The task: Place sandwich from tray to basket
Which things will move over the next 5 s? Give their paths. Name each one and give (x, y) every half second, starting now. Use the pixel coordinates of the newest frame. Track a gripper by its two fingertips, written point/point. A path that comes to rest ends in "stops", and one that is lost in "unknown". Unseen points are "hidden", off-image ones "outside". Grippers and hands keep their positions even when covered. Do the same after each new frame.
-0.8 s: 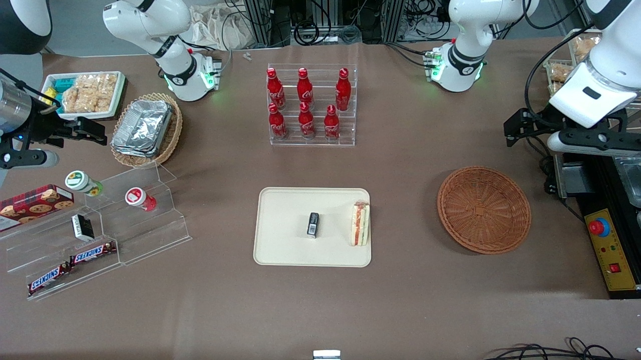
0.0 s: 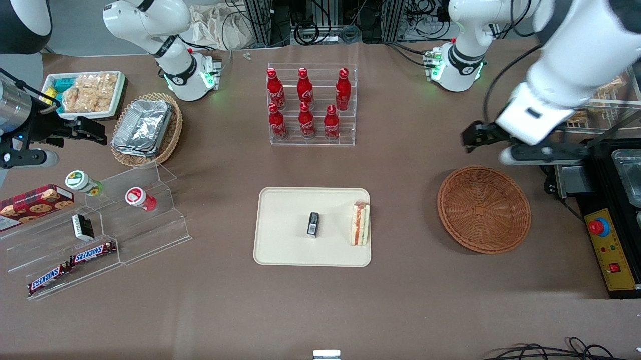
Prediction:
triangular sandwich: (360, 224) (360, 224) (360, 224) (360, 224) (360, 224) (361, 227) (405, 215) (453, 204) (485, 201) (485, 204) (481, 207)
gripper: (469, 157)/(509, 155) (383, 177)/(418, 174) (355, 206)/(385, 202) (350, 217)/(378, 214) (351, 221)/(372, 219) (358, 223)/(364, 222) (399, 209)/(405, 206) (461, 204)/(465, 200) (493, 202)/(496, 199) (491, 203)/(494, 199) (485, 208)/(488, 204)

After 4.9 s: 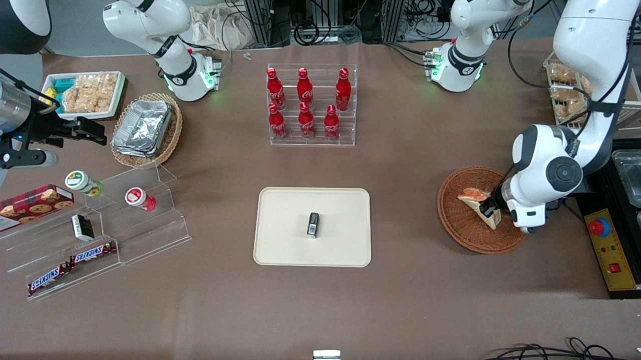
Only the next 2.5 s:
gripper: (486, 208)/(489, 204) (485, 214)/(496, 199) (505, 198)/(530, 177) (526, 174)/(560, 160) (504, 161)/(546, 159) (516, 136)/(561, 137)

